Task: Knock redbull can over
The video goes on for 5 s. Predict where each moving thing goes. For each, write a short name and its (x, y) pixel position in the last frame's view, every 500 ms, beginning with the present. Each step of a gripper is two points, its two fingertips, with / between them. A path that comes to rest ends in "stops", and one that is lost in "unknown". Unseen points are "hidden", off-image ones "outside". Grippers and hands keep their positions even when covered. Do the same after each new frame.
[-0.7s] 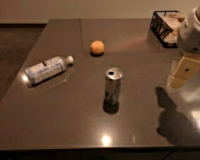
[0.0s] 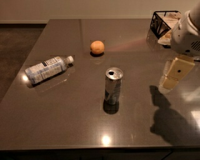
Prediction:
silver and blue Red Bull can: (113, 86) (113, 86) (113, 86) (113, 86) (113, 86) (113, 86) (115, 81) (117, 75) (119, 69) (122, 64) (123, 65)
robot gripper: (162, 92)/(158, 42) (149, 98)/(148, 48) (136, 103)/(137, 54) (122, 105)/(127, 58) (115, 103)/(122, 58) (109, 94)/(113, 68) (109, 86)/(111, 68) (111, 78)/(112, 63) (112, 70)/(114, 58) (114, 66)/(115, 54) (116, 68)/(117, 55)

